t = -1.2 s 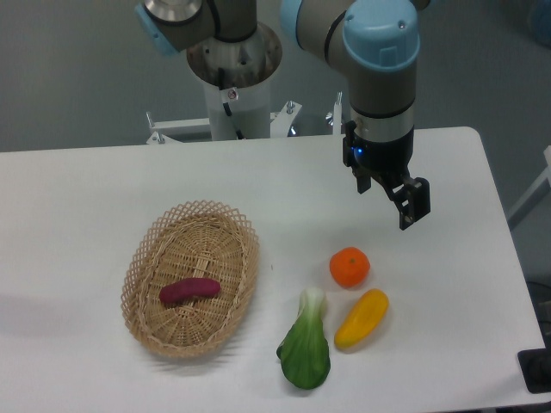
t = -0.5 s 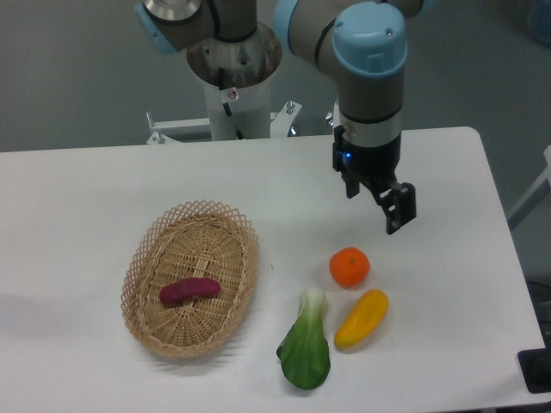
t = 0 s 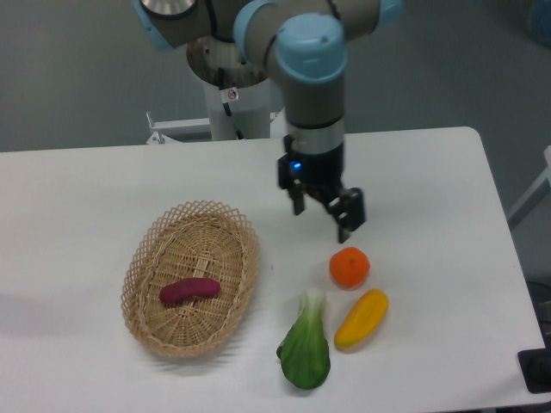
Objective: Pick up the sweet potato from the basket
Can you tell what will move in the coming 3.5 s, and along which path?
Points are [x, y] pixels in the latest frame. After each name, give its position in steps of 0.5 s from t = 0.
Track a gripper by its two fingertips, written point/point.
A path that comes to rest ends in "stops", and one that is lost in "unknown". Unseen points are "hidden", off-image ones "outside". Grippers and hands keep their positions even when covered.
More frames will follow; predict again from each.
purple sweet potato: [189, 290] [189, 290] [189, 290] [190, 290] [191, 289] [203, 288] [255, 280] [307, 273]
gripper: [343, 237]/[301, 212] [258, 267]/[224, 237] [201, 299]/[178, 262] [187, 310]/[167, 272] [184, 309]/[170, 281] [181, 303]/[172, 286] [202, 298]/[192, 284] [285, 299]/[271, 285]

